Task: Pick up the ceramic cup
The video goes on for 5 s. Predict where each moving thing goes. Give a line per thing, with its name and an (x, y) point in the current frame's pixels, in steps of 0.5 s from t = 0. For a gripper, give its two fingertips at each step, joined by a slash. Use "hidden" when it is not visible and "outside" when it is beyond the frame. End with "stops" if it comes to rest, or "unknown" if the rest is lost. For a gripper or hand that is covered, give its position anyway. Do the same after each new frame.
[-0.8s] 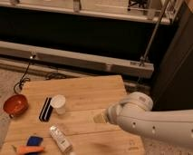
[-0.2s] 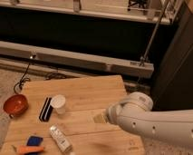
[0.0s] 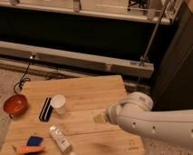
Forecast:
robot's right gripper: (115, 108)/(95, 121) (115, 108)/(95, 121) (115, 108)/(95, 121) (109, 106)/(89, 119) (95, 96)/(76, 110) (83, 90)/(65, 102) (76, 91)/(59, 102) (74, 91)/(57, 102) (72, 94)/(58, 103) (67, 100)/(63, 103) (67, 99)/(64, 101)

